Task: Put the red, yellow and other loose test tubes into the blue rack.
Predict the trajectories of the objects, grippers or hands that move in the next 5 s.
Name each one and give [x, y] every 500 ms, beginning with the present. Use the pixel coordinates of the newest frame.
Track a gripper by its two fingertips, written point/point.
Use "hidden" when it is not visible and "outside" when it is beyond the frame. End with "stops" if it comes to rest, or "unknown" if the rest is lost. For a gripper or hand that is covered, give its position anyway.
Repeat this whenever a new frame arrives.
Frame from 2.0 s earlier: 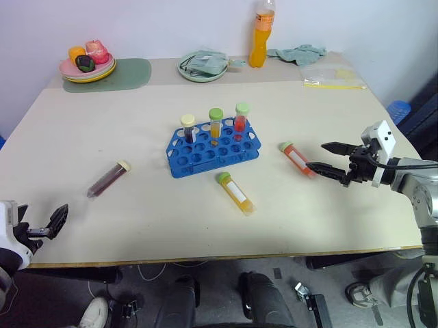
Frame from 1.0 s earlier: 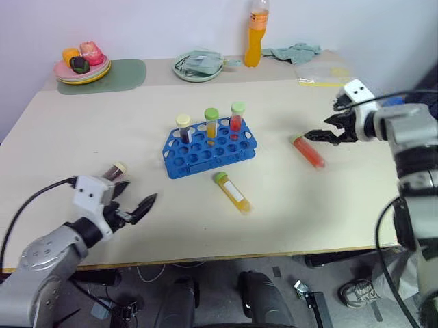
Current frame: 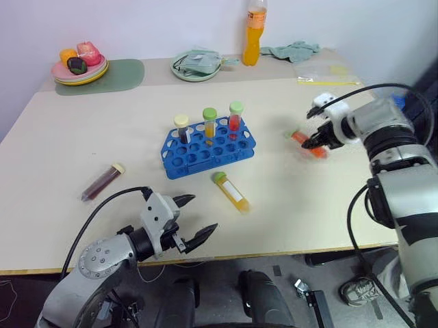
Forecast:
red test tube with light green cap: [306, 143] [259, 118] [247, 122] [245, 123] stops
left gripper: [196, 196]/[218, 223] [174, 168]/[200, 186] [177, 164]/[202, 182] [178, 164]/[203, 183] [177, 167]/[203, 186] [178, 169]/[203, 187] stops
right gripper: [301, 146]/[310, 137] [250, 118]/[267, 116] [240, 120]/[254, 120] [240, 121]/[258, 118] [244, 123]/[267, 115] [248, 131]/[274, 118] [230, 131]/[251, 124] [229, 135]/[250, 128] [228, 138]/[249, 130] [231, 132]/[249, 126] [234, 131]/[250, 127]

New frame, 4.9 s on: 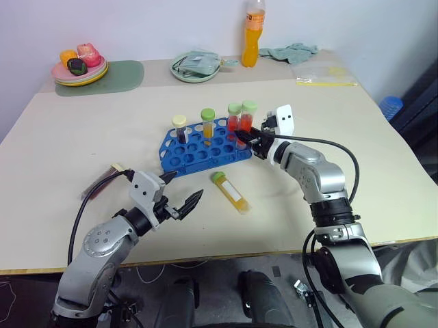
red test tube with light green cap: [245, 124] [243, 125] [242, 126] [244, 125] [246, 125] [244, 125] [243, 126] [247, 126] [243, 127] [242, 135] [243, 137]
right gripper: [234, 131]/[250, 127] [233, 132]/[249, 127] [231, 131]/[247, 126] [233, 130]/[250, 127] [235, 129]/[251, 128] [233, 130]/[250, 127] [232, 131]/[249, 127] [237, 131]/[253, 127] [233, 132]/[250, 128] [225, 139]/[250, 129] [249, 153]/[270, 138]

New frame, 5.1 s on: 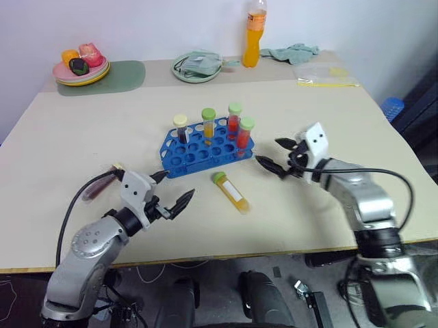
yellow test tube with green cap: [231, 193] [231, 193] [231, 193] [228, 185] [213, 139] [212, 128] [213, 135] [214, 145] [216, 143] [215, 143] [219, 143]
dark test tube with cream cap: [103, 182] [105, 181] [103, 182] [103, 182] [103, 182] [102, 182] [101, 182] [101, 182] [101, 182] [99, 180] [150, 145]
left gripper: [170, 171]/[194, 189] [152, 178]/[174, 200] [153, 188]/[176, 208] [156, 187]/[180, 207] [158, 178]/[182, 197] [161, 173]/[186, 192] [162, 173]/[187, 191] [156, 172]/[182, 187] [106, 170]/[113, 175] [98, 179]/[104, 186] [145, 143]/[158, 147]
right gripper: [255, 156]/[274, 140] [227, 177]/[245, 161] [218, 188]/[235, 176] [219, 182]/[228, 174] [204, 135]/[217, 128] [204, 123]/[217, 118] [202, 129]/[219, 120] [196, 135]/[223, 116] [198, 148]/[216, 113] [194, 170]/[209, 134] [210, 177]/[225, 147]

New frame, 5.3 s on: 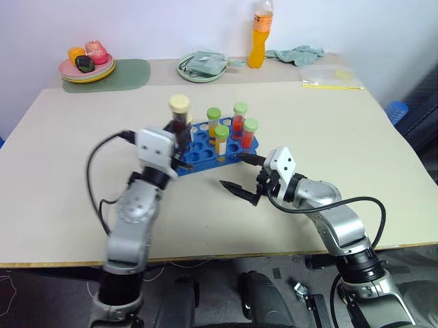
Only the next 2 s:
dark test tube with cream cap: [181, 124] [197, 137] [198, 139] [195, 145] [192, 149]
left gripper: [173, 121]/[190, 124] [190, 131]/[205, 134] [191, 134]/[206, 136] [170, 139]/[195, 146] [134, 163]/[165, 176]
right gripper: [220, 180]/[235, 155] [222, 178]/[240, 155] [221, 178]/[239, 154] [237, 174]/[254, 151] [270, 167]/[287, 144]

